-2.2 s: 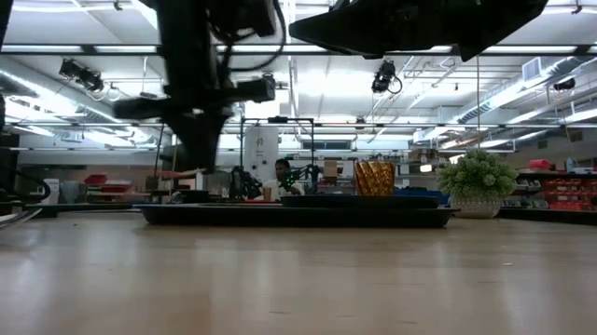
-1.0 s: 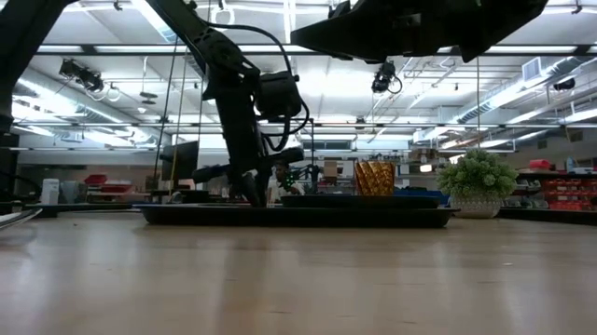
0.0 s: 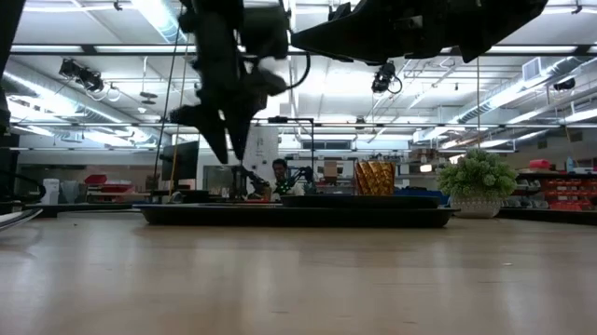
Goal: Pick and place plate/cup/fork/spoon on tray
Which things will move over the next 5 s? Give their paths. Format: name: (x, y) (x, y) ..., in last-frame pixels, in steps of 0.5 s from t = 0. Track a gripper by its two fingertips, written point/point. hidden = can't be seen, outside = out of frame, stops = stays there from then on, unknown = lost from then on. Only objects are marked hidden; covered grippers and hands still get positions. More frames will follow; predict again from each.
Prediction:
wooden-handled fork: (13, 221) (13, 221) (13, 221) (11, 220) (11, 220) (10, 219) (16, 220) (33, 211) (83, 199) (149, 194) (214, 190)
robot's left gripper: (226, 163)/(239, 159) (104, 139)/(122, 133) outside outside outside outside outside outside (73, 193)/(78, 195) (173, 183)/(178, 183) (224, 186)/(229, 186)
robot's right gripper: (297, 39)/(292, 41) (297, 39)/(292, 41) (298, 36)/(292, 38) (298, 30)/(292, 33) (298, 24)/(292, 27) stops

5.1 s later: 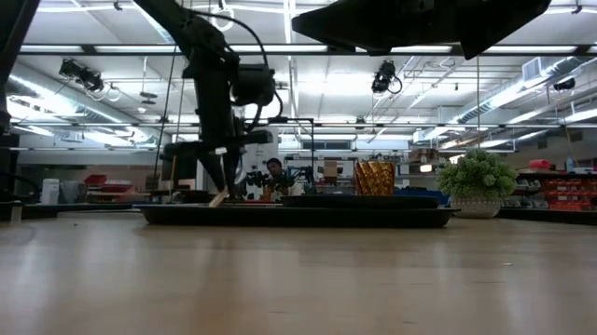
wooden-handled fork: (227, 190) (237, 201) hidden hidden hidden hidden hidden hidden hidden hidden hidden
robot's left gripper: (224, 191)/(229, 191) (230, 206)/(235, 206) (227, 207)/(239, 205) (254, 184)/(265, 182) (273, 177)/(281, 176) (290, 118)/(295, 118) (291, 58)/(293, 54) (271, 19)/(270, 13) outside outside outside
robot's right gripper: (300, 21)/(293, 24) (300, 22)/(294, 25) (300, 23)/(294, 26) (300, 23)/(294, 26) (313, 34)/(308, 36) (345, 49)/(343, 52) (402, 38)/(399, 45) (447, 21)/(442, 30) (450, 37)/(447, 47) stops

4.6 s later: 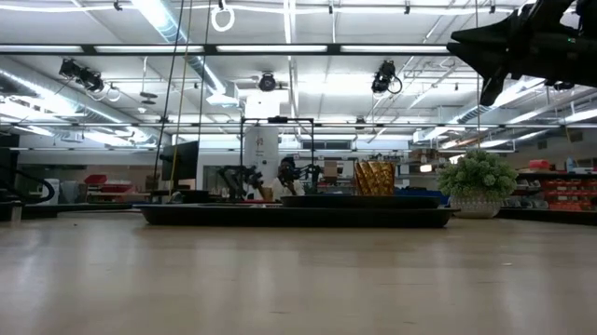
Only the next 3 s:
robot's left gripper: outside outside outside outside (107, 38)/(99, 33) stops

